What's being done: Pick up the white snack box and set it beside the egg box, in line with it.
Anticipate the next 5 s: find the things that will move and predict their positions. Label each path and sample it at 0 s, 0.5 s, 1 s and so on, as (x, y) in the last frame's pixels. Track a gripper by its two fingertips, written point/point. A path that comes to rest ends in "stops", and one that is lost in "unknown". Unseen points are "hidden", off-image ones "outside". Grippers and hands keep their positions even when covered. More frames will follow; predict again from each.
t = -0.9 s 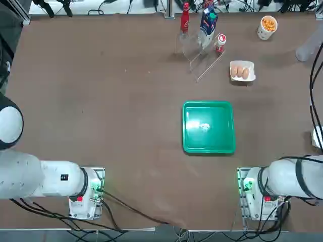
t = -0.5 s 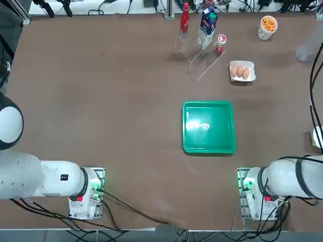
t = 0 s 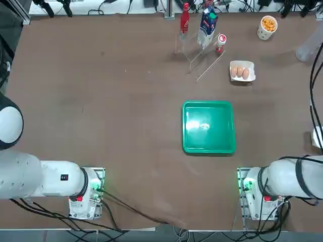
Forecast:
right gripper: (283, 17)/(303, 17) (287, 27)/(307, 26) (305, 45)/(319, 46) outside outside outside (309, 136)/(322, 137) (309, 137)/(321, 138) (310, 139)/(317, 140) (310, 141)/(313, 141) outside

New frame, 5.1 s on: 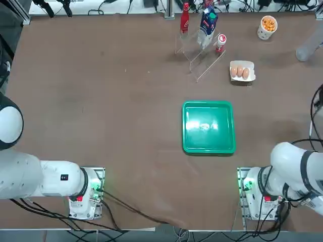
white snack box: hidden (299, 68) (282, 65) (280, 67) (278, 65) (275, 68) stops
right gripper: outside (286, 66)/(289, 66) (270, 64)/(272, 64) (268, 67)/(270, 67) (266, 66)/(268, 66) (262, 69)/(265, 69) (260, 69)/(265, 69) (254, 68)/(269, 67) (261, 55)/(275, 54) (268, 29)/(283, 32) outside

